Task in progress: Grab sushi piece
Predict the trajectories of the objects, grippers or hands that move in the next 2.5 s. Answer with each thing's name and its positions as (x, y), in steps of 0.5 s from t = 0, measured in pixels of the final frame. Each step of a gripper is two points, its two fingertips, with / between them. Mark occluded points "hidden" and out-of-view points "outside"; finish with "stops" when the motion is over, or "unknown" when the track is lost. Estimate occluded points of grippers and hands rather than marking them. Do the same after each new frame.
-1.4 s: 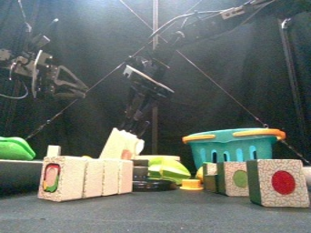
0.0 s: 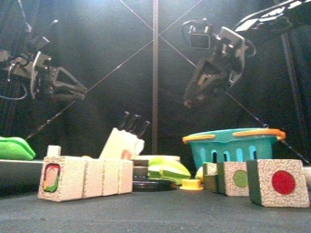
robot's left gripper: (82, 97)/(87, 88) (83, 95)/(84, 88) (84, 95)/(82, 88) (83, 97)/(81, 91) (82, 99)/(79, 93) (82, 99)/(79, 93)
robot's right gripper: (186, 83)/(187, 96) (214, 108)/(208, 117) (221, 141)/(213, 145) (220, 141)/(213, 147) (222, 147)/(214, 152) (226, 160)/(218, 162)

